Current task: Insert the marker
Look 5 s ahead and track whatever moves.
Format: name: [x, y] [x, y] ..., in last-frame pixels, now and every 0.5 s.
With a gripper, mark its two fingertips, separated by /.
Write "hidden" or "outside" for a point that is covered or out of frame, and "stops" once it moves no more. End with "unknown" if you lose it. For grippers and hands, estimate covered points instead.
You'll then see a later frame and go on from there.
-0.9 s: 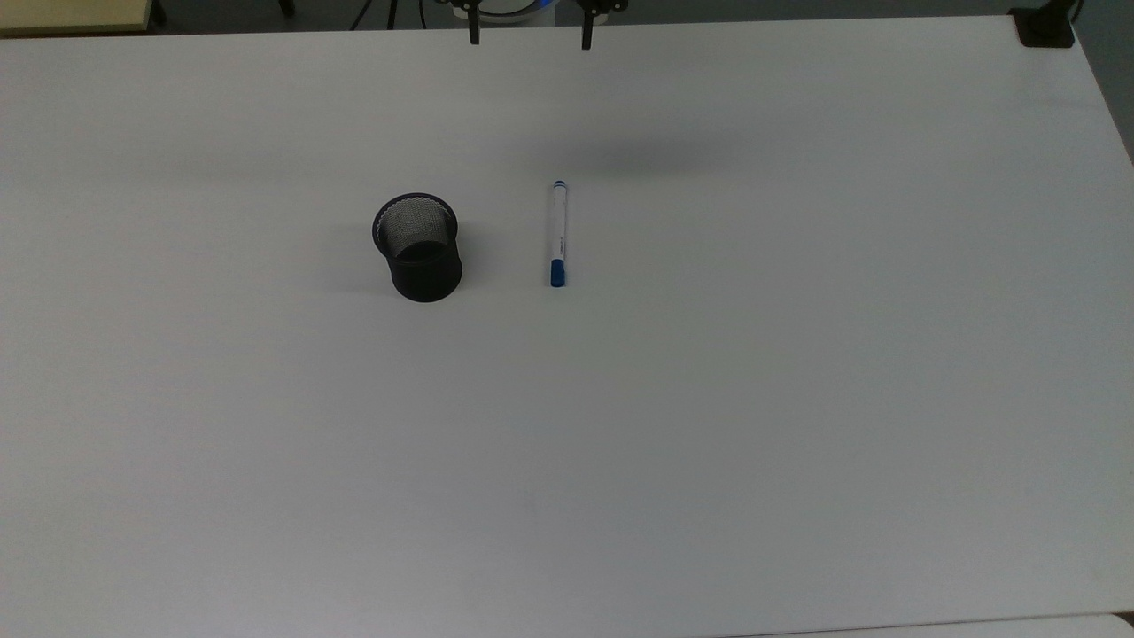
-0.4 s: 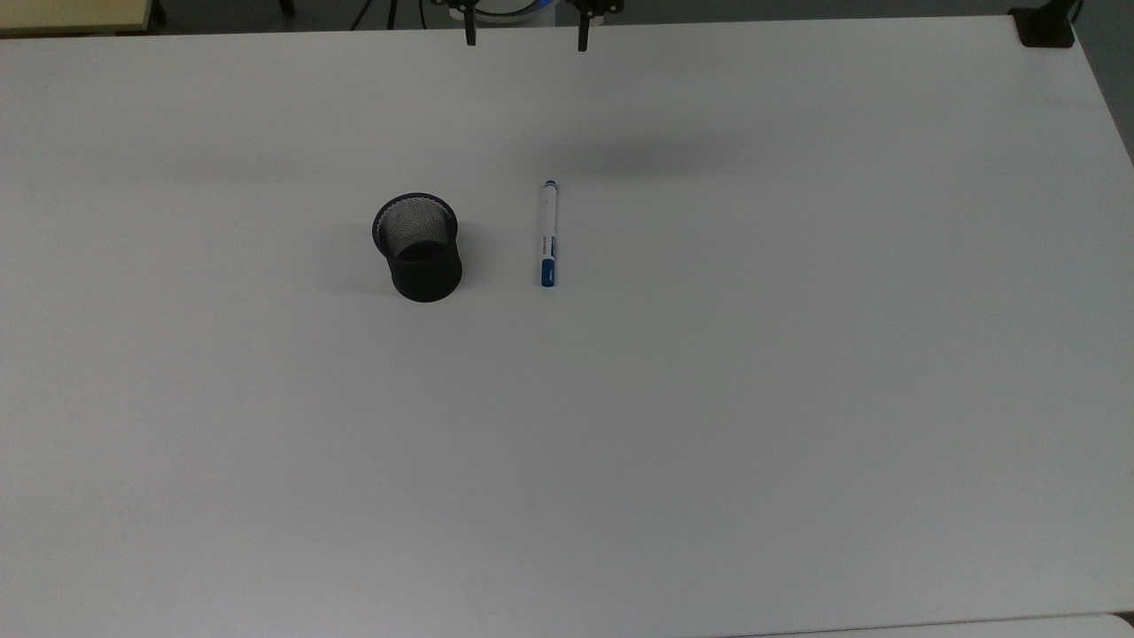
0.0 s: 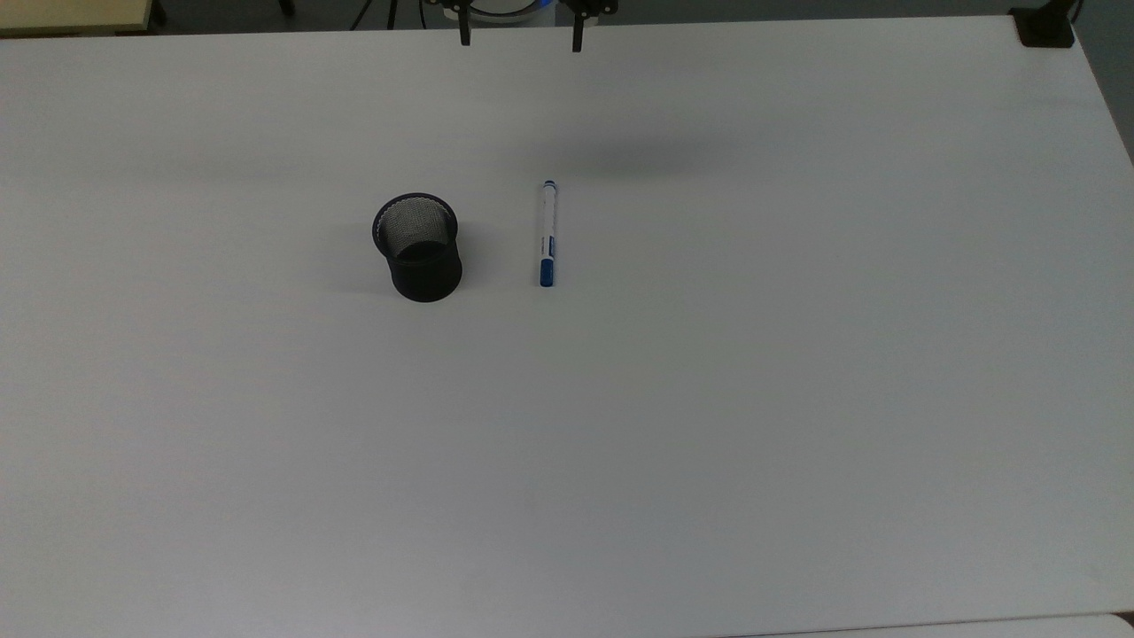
gripper: [472, 39]/[571, 46] [464, 42]/[562, 50] [465, 47]/[562, 54] [461, 89]/[551, 94] [478, 128]/[560, 129] [493, 183]/[564, 182] [525, 238]/[580, 237] [535, 264]/[576, 263] [529, 273]/[567, 274] [535, 276]/[560, 277] [542, 278]/[555, 278]

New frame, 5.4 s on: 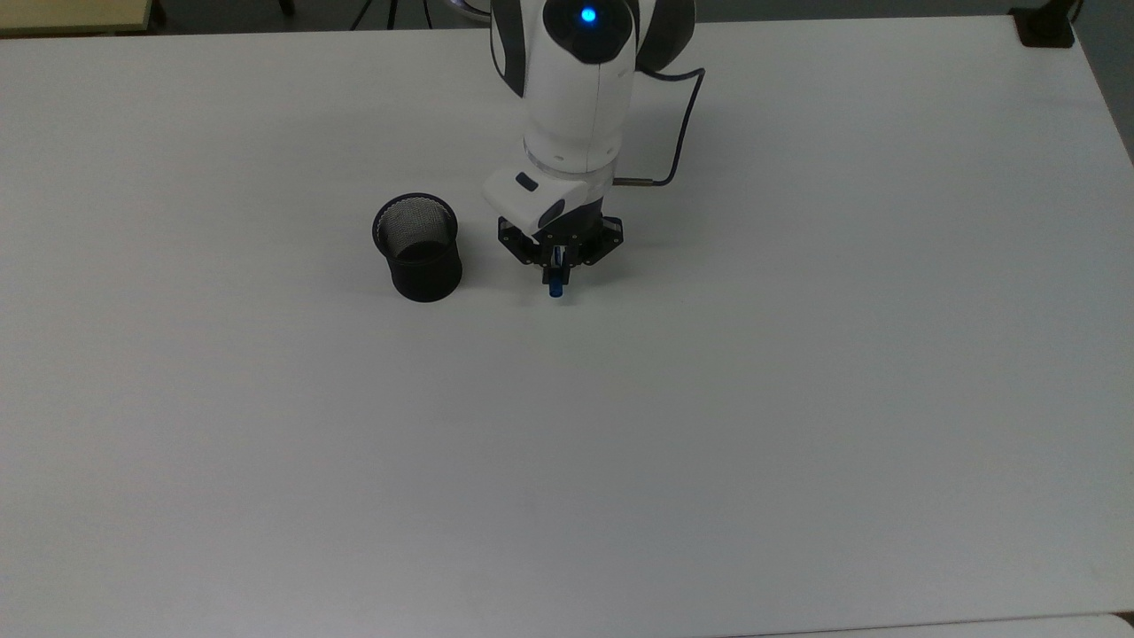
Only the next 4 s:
white marker with blue cap: [558, 243] [545, 217] [436, 182] [393, 199] [383, 228] [399, 241] [420, 252] stops
gripper: [548, 283]/[562, 283] [540, 249]/[556, 250] [421, 208]/[438, 211] [384, 230]/[400, 234] [374, 265]/[391, 268] [380, 272]/[406, 277] [363, 238]/[450, 255] [470, 167]/[560, 182] [459, 76]/[555, 88]

